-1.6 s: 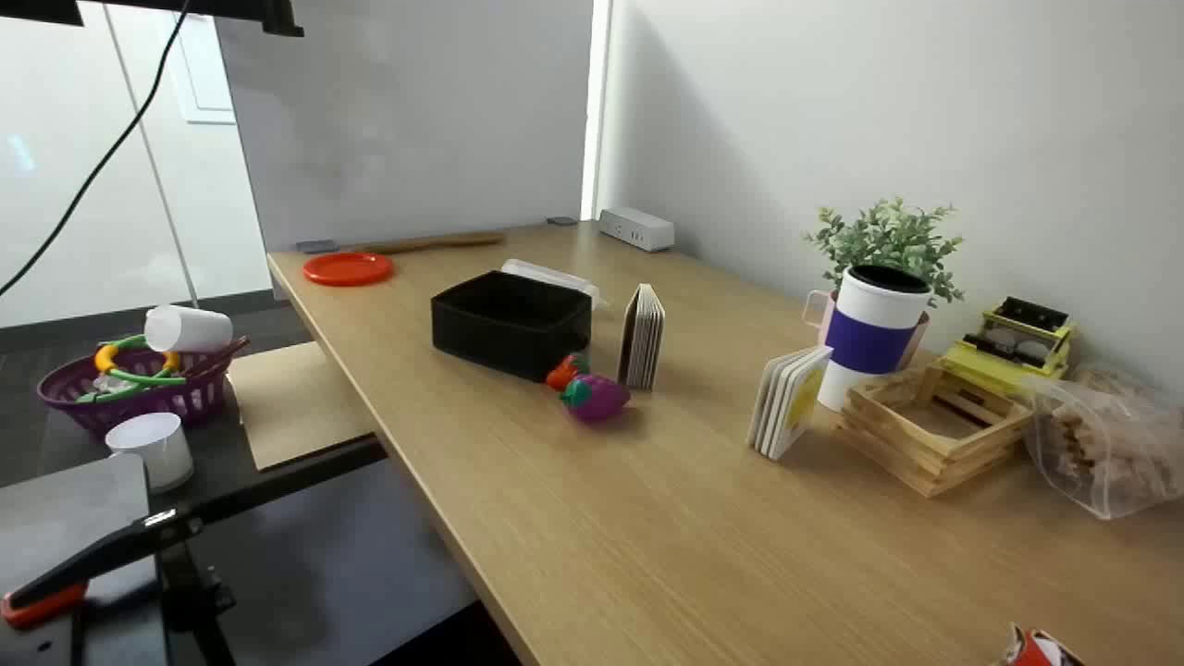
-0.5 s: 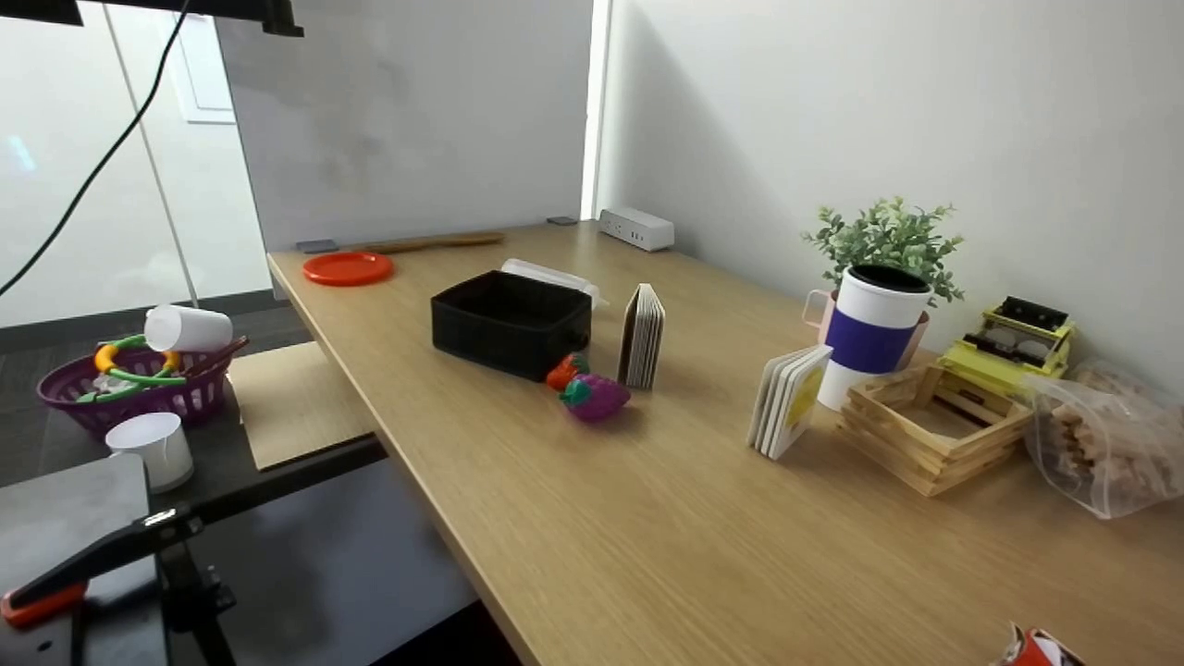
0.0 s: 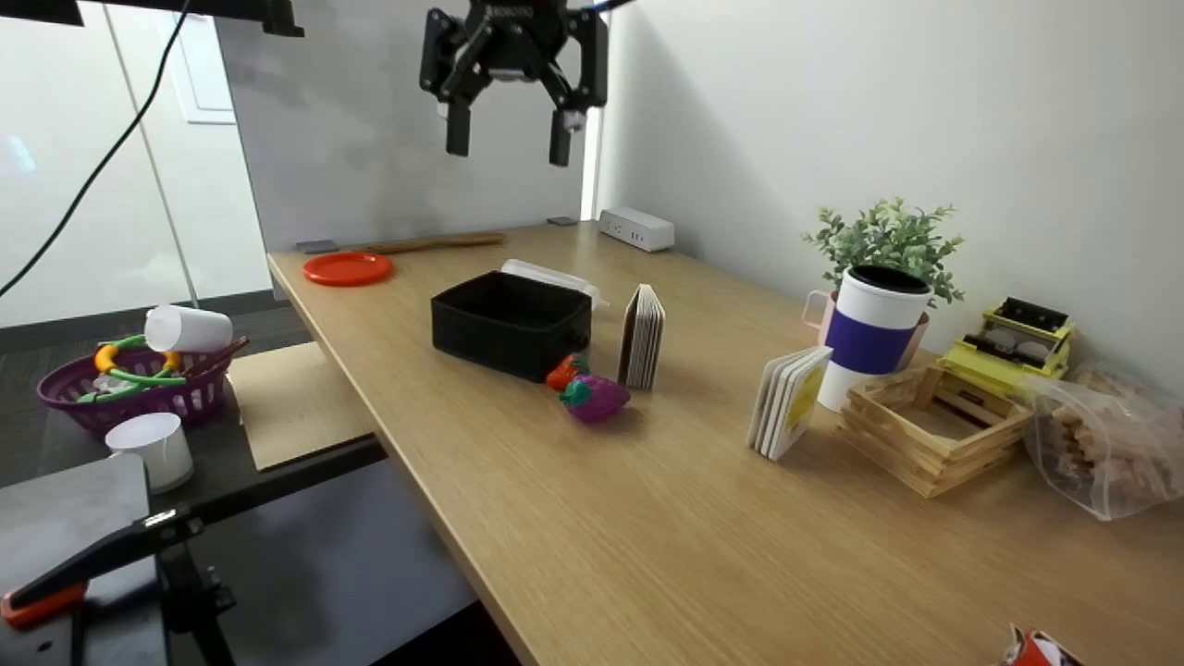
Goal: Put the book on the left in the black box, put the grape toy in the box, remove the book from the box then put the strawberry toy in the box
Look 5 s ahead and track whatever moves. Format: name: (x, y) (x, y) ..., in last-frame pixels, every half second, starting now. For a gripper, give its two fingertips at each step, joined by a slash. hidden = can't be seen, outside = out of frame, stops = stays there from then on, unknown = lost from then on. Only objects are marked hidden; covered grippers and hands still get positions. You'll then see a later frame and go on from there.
gripper: (557, 161)/(463, 153) (570, 186)/(476, 175) (628, 213)/(553, 200) (657, 282)/(589, 261) (649, 286)/(574, 267) (648, 311)/(565, 292) (675, 298)/(596, 286) (664, 280)/(593, 273) (666, 297)/(595, 290) (689, 297)/(617, 292) (692, 321)/(621, 314)

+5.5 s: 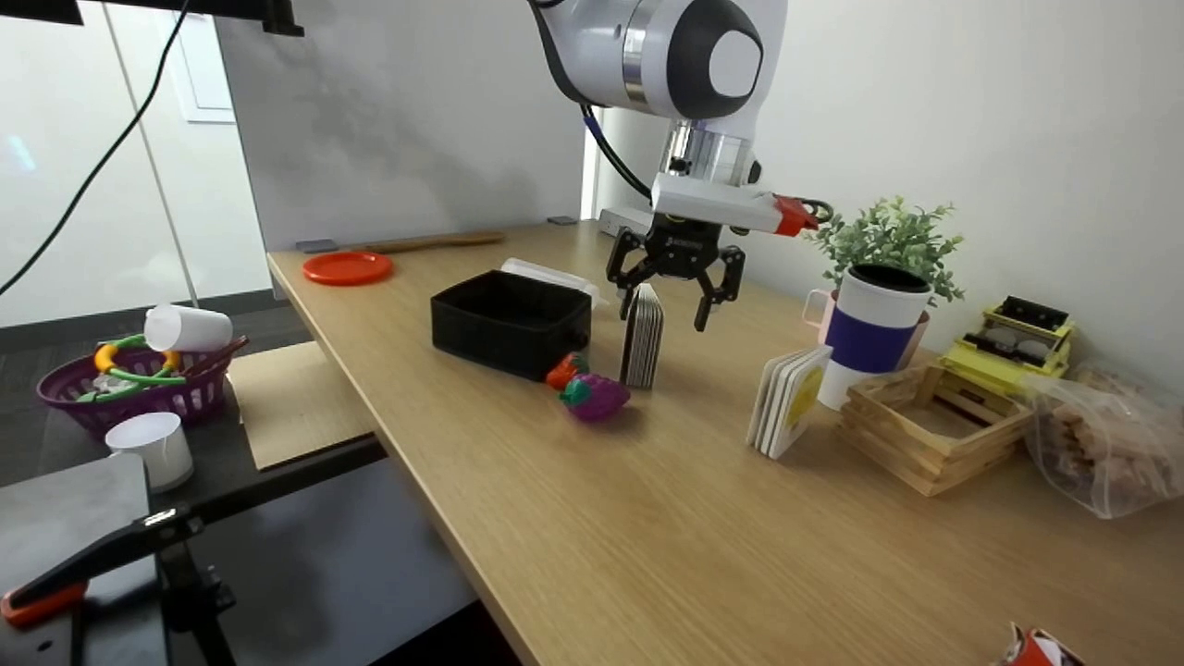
white board book with orange cover picture: (642, 337) (648, 337) (657, 337) (656, 289) (613, 237) (569, 228) (553, 263) (569, 289) (573, 301) stops
gripper: (695, 329)/(627, 320) (688, 318)/(636, 311) (668, 327)/(652, 325) (671, 274)/(661, 273) (632, 213)/(621, 213) (578, 213)/(567, 212) (552, 263)/(542, 262) (578, 289)/(568, 287) (588, 285)/(577, 283) (604, 285)/(559, 277) (624, 260)/(557, 248)

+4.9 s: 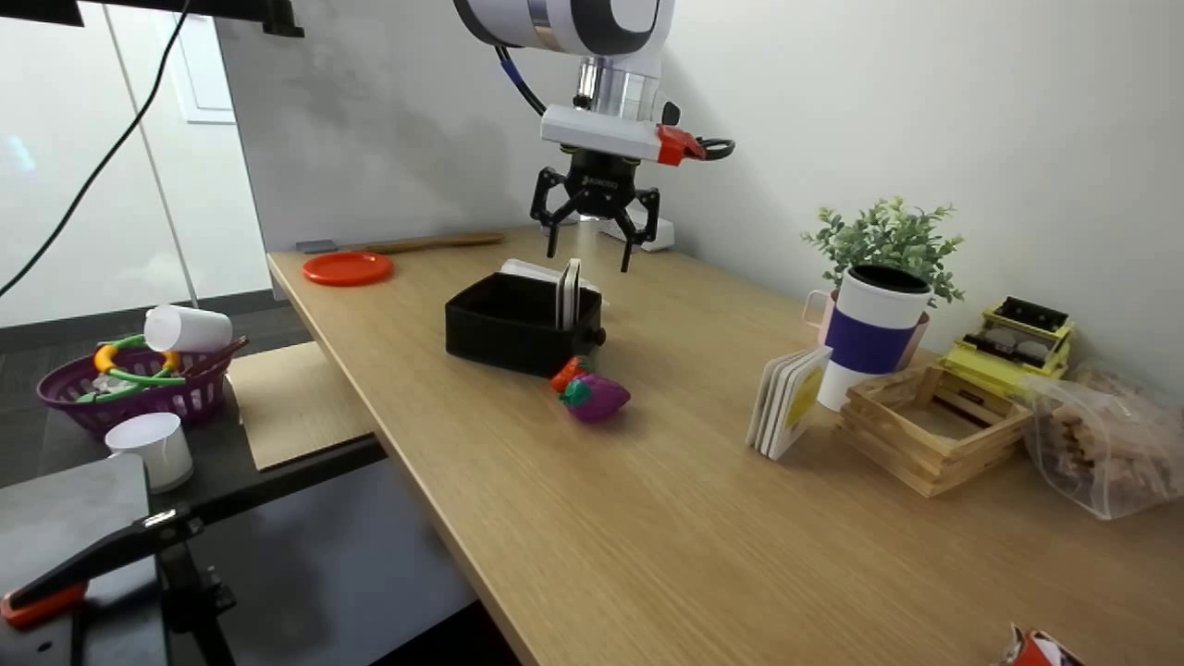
gripper: (621, 269)/(555, 257) (627, 243)/(557, 231) (620, 286)/(544, 269) (623, 294)/(547, 278) (610, 329)/(536, 309) (586, 356)/(508, 334) (590, 368)/(508, 353) (604, 372)/(524, 364) (634, 392)/(556, 386) (640, 400)/(562, 393) (621, 416)/(564, 410)

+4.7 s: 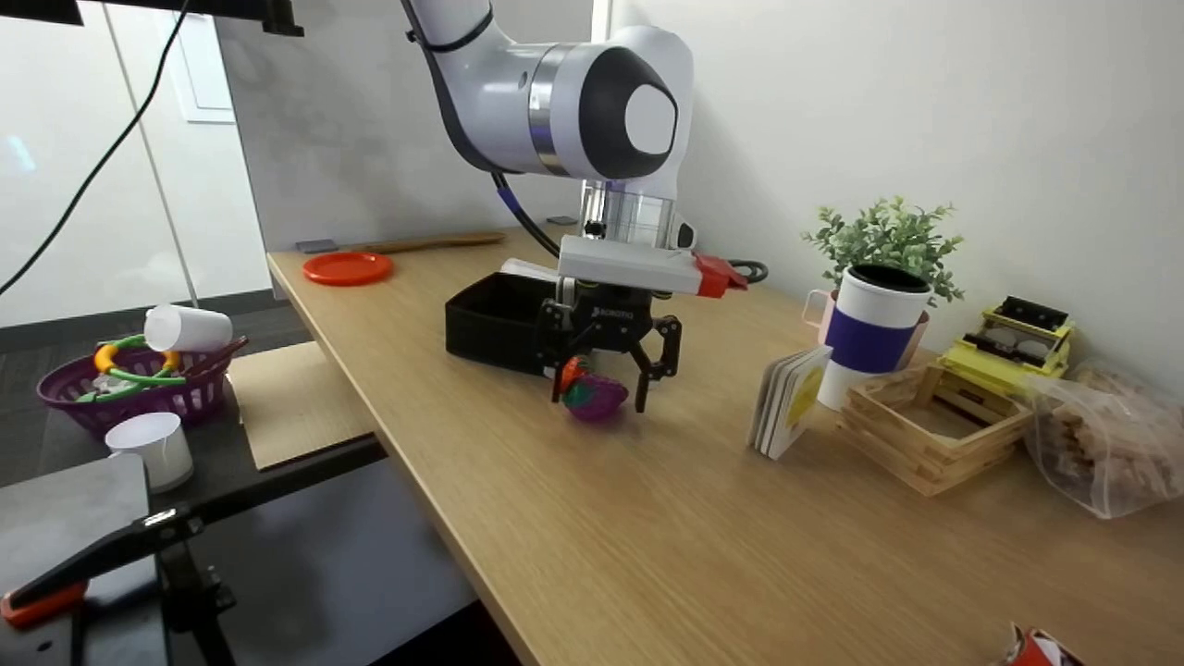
purple grape toy: (596, 396) (597, 393) (599, 391) (599, 344) (575, 296) (544, 269) (536, 283) (548, 297) (539, 312) (535, 319) (535, 320)
gripper: (635, 407)/(559, 400) (614, 417)/(570, 413) (617, 414)/(573, 409) (625, 370)/(580, 367) (603, 303)/(558, 304) (565, 280)/(522, 282) (557, 303)/(516, 303) (569, 315)/(530, 315) (576, 310)/(524, 310) (585, 307)/(516, 307) (586, 308)/(517, 307)

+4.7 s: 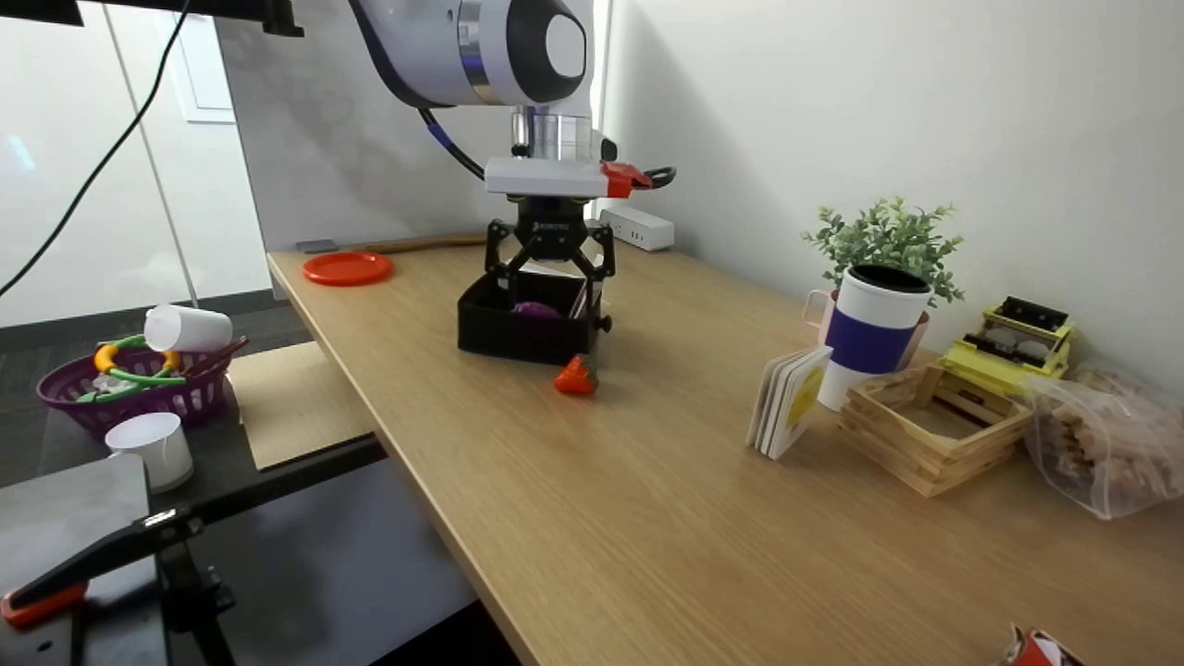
gripper: (585, 307)/(516, 307) (588, 304)/(519, 305) (578, 266)/(506, 269) (579, 250)/(506, 255) (597, 257)/(524, 262) (659, 258)/(589, 268) (653, 239)/(589, 238) (640, 258)/(578, 249) (626, 289)/(566, 276) (610, 291)/(577, 284) (599, 284)/(590, 282)

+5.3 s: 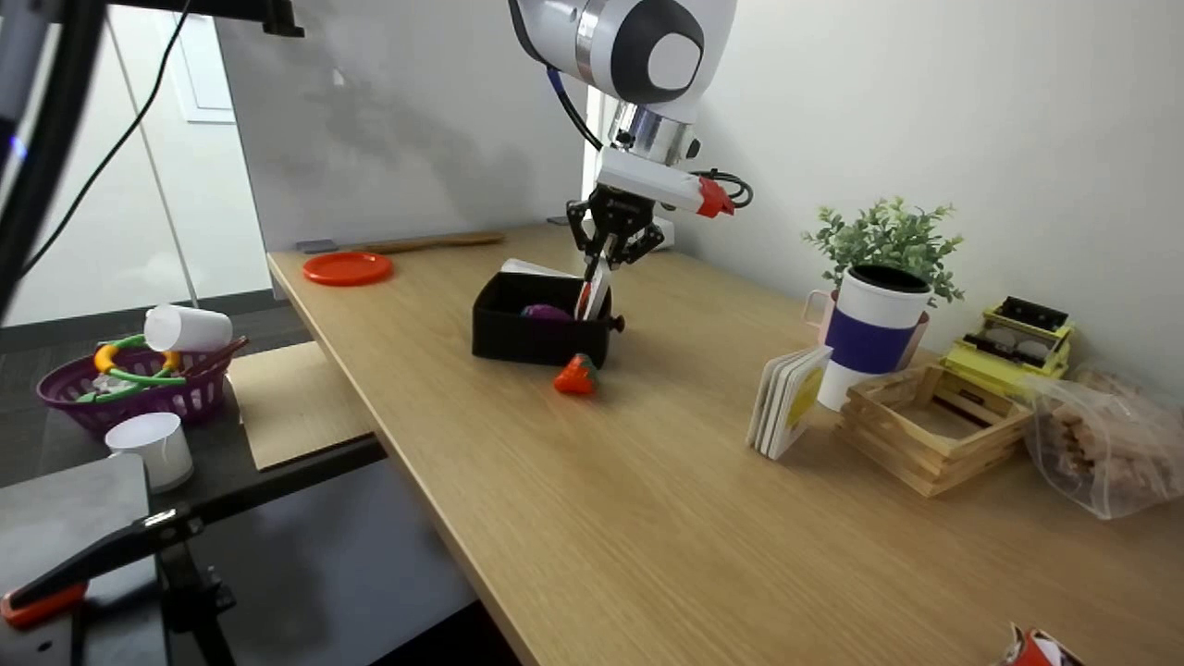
white board book with orange cover picture: (592, 294) (590, 266) (601, 255) (632, 268) (654, 294) (645, 322) (638, 339) stops
gripper: (600, 283)/(591, 281) (599, 266)/(590, 265) (590, 224)/(581, 223) (635, 228)/(625, 228) (670, 278)/(660, 275) (657, 328)/(647, 324) (655, 327)/(646, 323) (664, 324)/(635, 312) (684, 315)/(625, 291) (655, 295)/(597, 271) (599, 290)/(544, 266)

